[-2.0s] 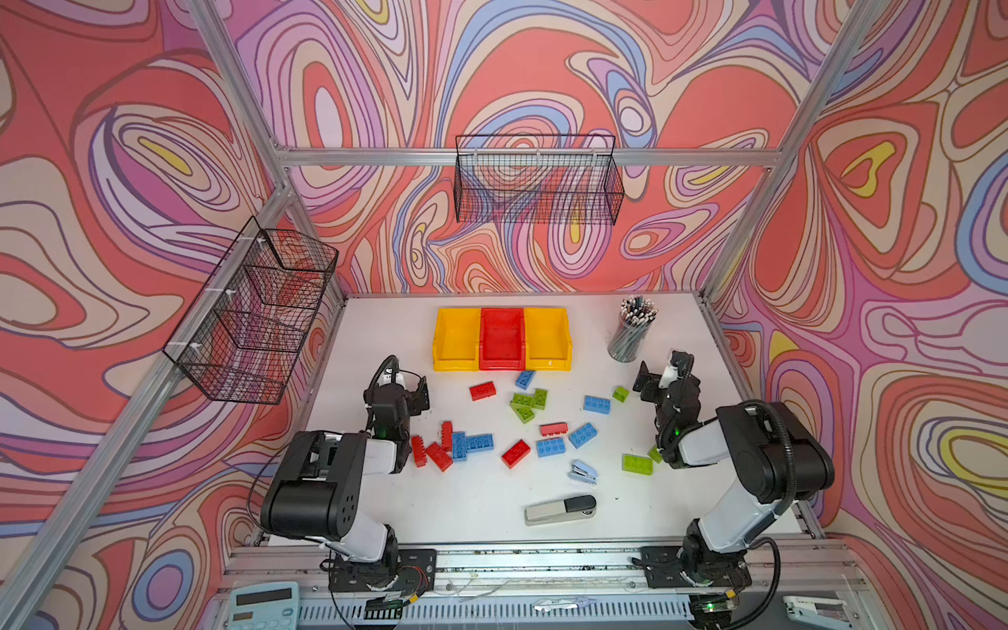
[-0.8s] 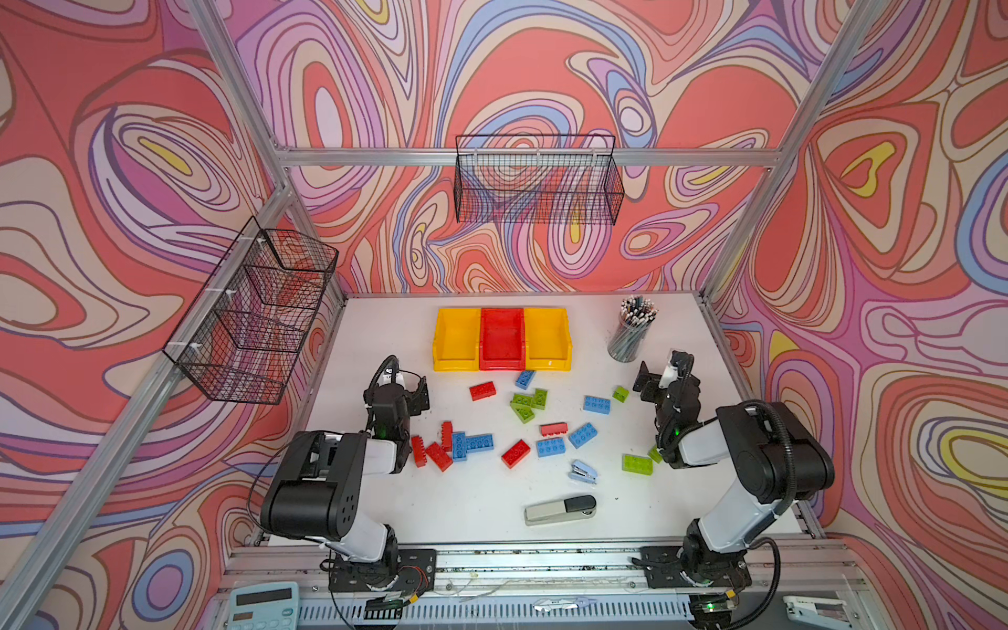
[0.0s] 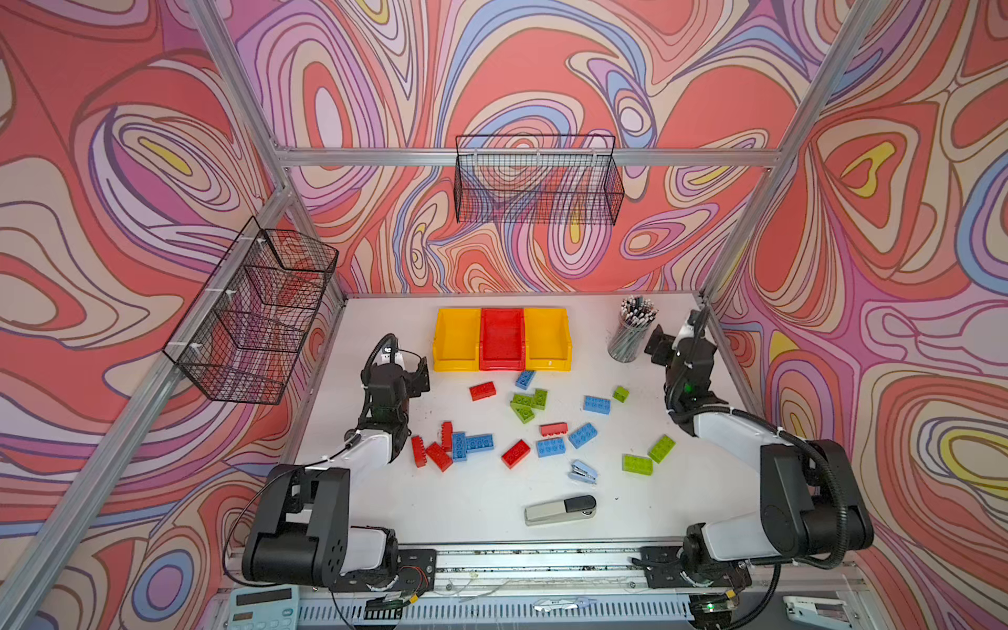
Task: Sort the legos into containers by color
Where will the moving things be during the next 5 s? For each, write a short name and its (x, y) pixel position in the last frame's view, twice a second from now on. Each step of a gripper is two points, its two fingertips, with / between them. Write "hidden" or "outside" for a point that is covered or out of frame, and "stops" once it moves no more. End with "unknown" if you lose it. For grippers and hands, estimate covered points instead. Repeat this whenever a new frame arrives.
blue lego brick: (524, 378) (524, 378) hidden hidden hidden (523, 381) hidden hidden hidden (510, 387) (502, 398)
robot's left gripper: (380, 365)/(419, 362) (435, 355)/(474, 355) (479, 368)/(515, 372) (503, 372)/(531, 378) (509, 369)/(532, 374) (514, 375)/(529, 379) (512, 383)/(517, 384) (513, 379)/(518, 380) (516, 384)/(521, 385) (509, 385)/(513, 386) (502, 398)/(506, 399)
robot's right gripper: (657, 329)/(694, 338) (610, 343)/(643, 349) (580, 345)/(615, 352) (597, 345)/(634, 355) (603, 349)/(642, 360) (607, 350)/(646, 361) (605, 347)/(644, 358) (602, 347)/(640, 358) stops

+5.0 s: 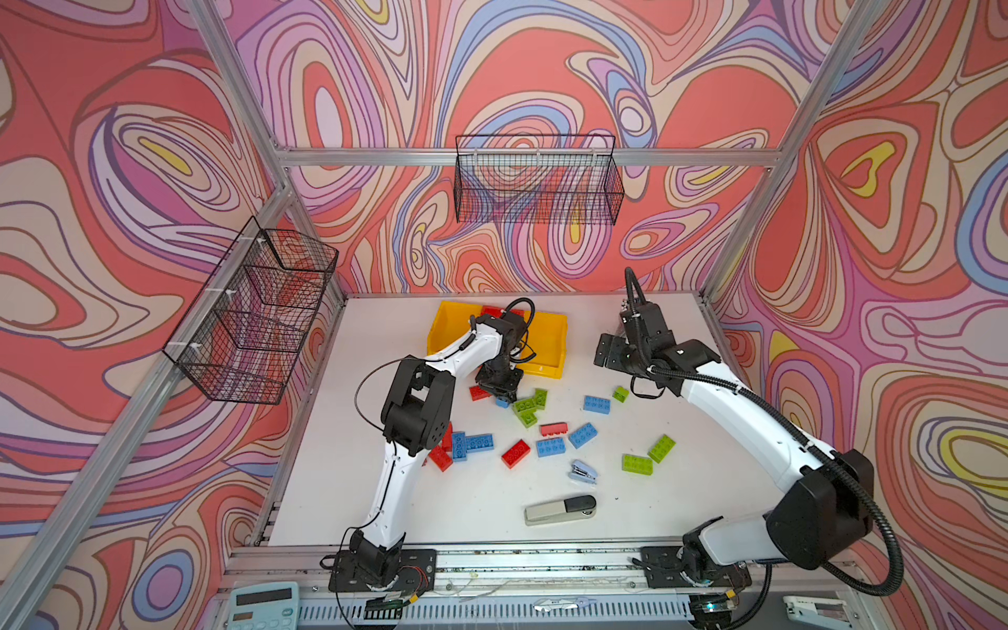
blue lego brick: (502, 398) (506, 389) hidden (550, 354) (550, 353) (550, 353) (556, 349) (563, 344) stops
robot's left gripper: (502, 398)/(506, 399) (513, 363)/(518, 364) (529, 343)/(534, 343) (534, 342)/(554, 343) (507, 346)/(533, 348) (506, 361)/(527, 364) (521, 351)/(541, 353) (529, 349)/(552, 352) (496, 372)/(531, 375) (479, 387)/(516, 390) (478, 385)/(515, 389)
robot's right gripper: (598, 350)/(636, 360) (603, 346)/(642, 357) (609, 347)/(649, 357) (614, 346)/(655, 356) (614, 347)/(654, 358) (609, 348)/(648, 359) (614, 348)/(655, 359) (613, 354)/(654, 365) (596, 390)/(629, 398) (586, 400)/(614, 407) (581, 393)/(603, 398)

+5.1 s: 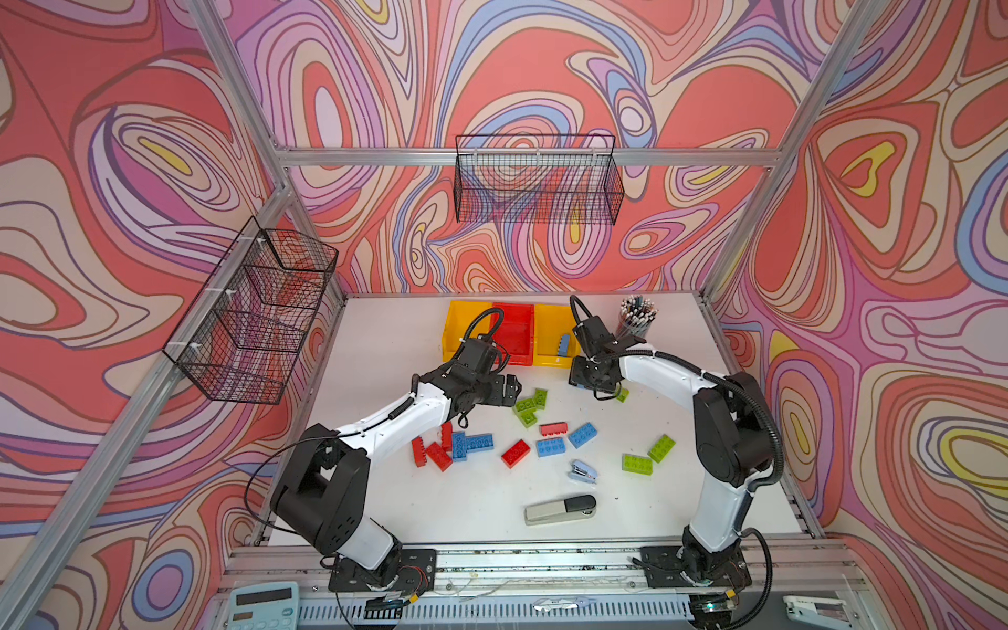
robot's left gripper: (477, 385)/(513, 389) (475, 384)/(512, 387) (475, 392)/(512, 397) (499, 401)/(532, 416) (509, 403)/(530, 415) (516, 401)/(526, 407) (515, 376)/(521, 379) (500, 329)/(510, 332) (487, 339)/(516, 345) (501, 384)/(534, 390) (516, 399)/(551, 403)
robot's right gripper: (574, 380)/(596, 385) (546, 334)/(567, 339) (534, 329)/(566, 334) (552, 337)/(586, 343) (572, 353)/(608, 360) (585, 352)/(622, 360) (588, 346)/(624, 356) (590, 331)/(625, 342) (592, 328)/(627, 338) (588, 334)/(623, 342) (594, 350)/(629, 358)

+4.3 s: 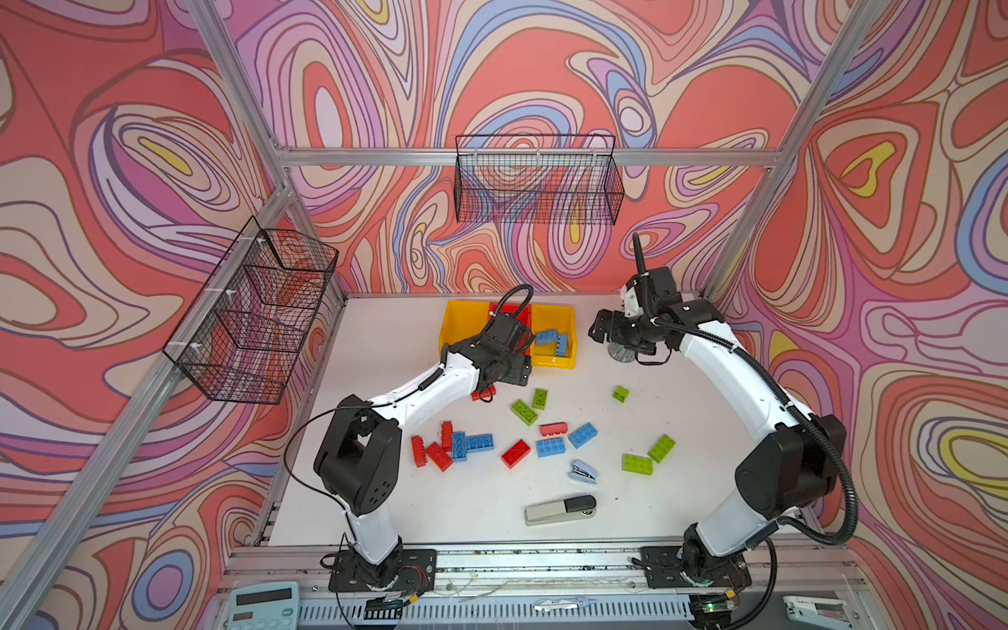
green lego brick: (540, 398) hidden hidden hidden (540, 398) (540, 398) hidden hidden (513, 334) (513, 337) hidden
robot's left gripper: (490, 362)/(523, 369) (513, 399)/(547, 404) (525, 389)/(561, 394) (519, 394)/(553, 399) (522, 390)/(548, 395) (535, 394)/(542, 395) (528, 388)/(532, 389) (501, 311)/(506, 311) (501, 314)/(518, 314) (488, 340)/(513, 338) (484, 402)/(510, 394)
robot's right gripper: (590, 332)/(625, 342) (589, 344)/(624, 353) (602, 348)/(639, 358) (613, 357)/(650, 370) (613, 358)/(650, 372) (610, 357)/(647, 371) (605, 337)/(640, 351) (594, 318)/(628, 331) (596, 313)/(630, 329) (606, 325)/(640, 341) (600, 345)/(634, 360)

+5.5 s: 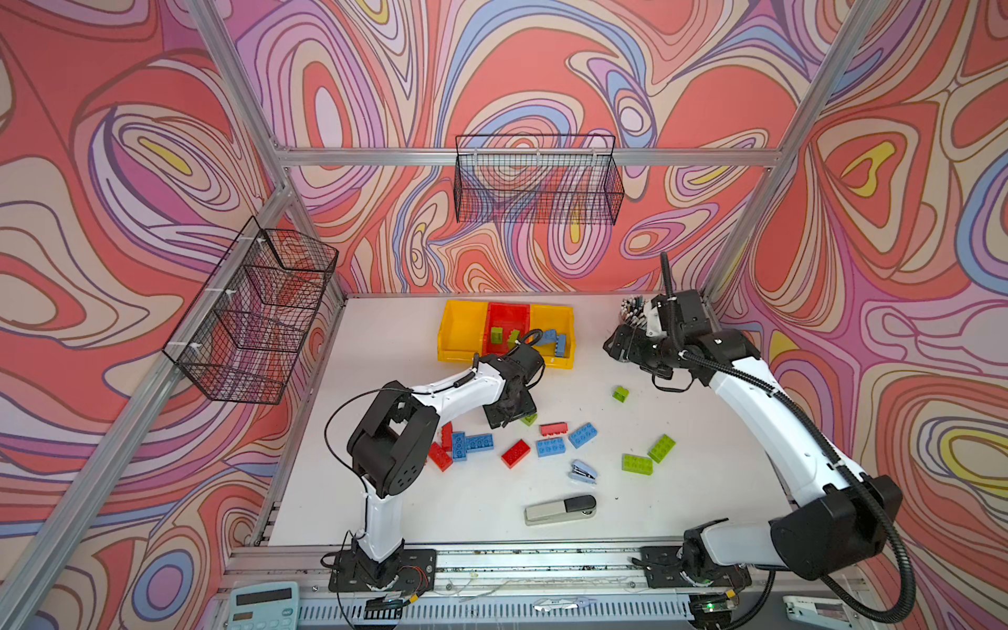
long green lego brick: (523, 413) (523, 413) (519, 410) (514, 383) (504, 340) (500, 346) (501, 346) (501, 346) (504, 351) hidden hidden
robot's left gripper: (501, 422)/(525, 412) (508, 422)/(531, 412) (512, 417)/(517, 415) (511, 381)/(512, 380) (497, 324)/(501, 323) (488, 321)/(515, 315) (452, 328)/(480, 322) (468, 335)/(492, 330) (480, 357)/(501, 354) (477, 354)/(510, 349) (492, 365)/(529, 363)
robot's right gripper: (605, 345)/(640, 360) (613, 357)/(648, 371) (614, 365)/(650, 378) (608, 355)/(642, 370) (601, 334)/(634, 350) (595, 324)/(627, 340) (601, 350)/(635, 365) (614, 370)/(647, 387) (614, 375)/(644, 390) (612, 378)/(640, 392) (611, 382)/(634, 394)

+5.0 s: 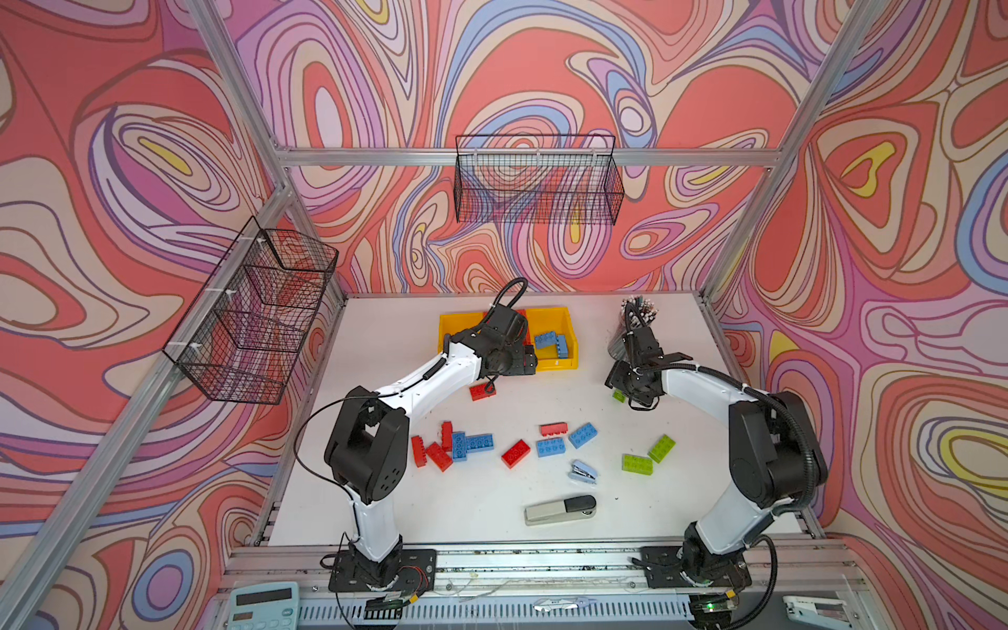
small green lego brick: (621, 394) (621, 394) (582, 376) (543, 359) (504, 342) (498, 359) hidden hidden (498, 359) stops
robot's left gripper: (492, 365)/(529, 363) (496, 368)/(533, 367) (497, 367)/(534, 367) (474, 374)/(512, 372) (442, 375)/(480, 369) (443, 369)/(482, 364) (510, 379)/(548, 384) (576, 387)/(614, 403) (573, 392)/(611, 407) (571, 393)/(609, 408) (565, 387)/(602, 402)
robot's right gripper: (611, 382)/(634, 394) (613, 389)/(627, 396) (614, 388)/(625, 394) (555, 338)/(565, 343) (497, 328)/(511, 333) (491, 315)/(515, 322) (571, 345)/(598, 355) (637, 406)/(667, 422) (650, 438)/(679, 456) (650, 444)/(667, 455) (649, 438)/(660, 444)

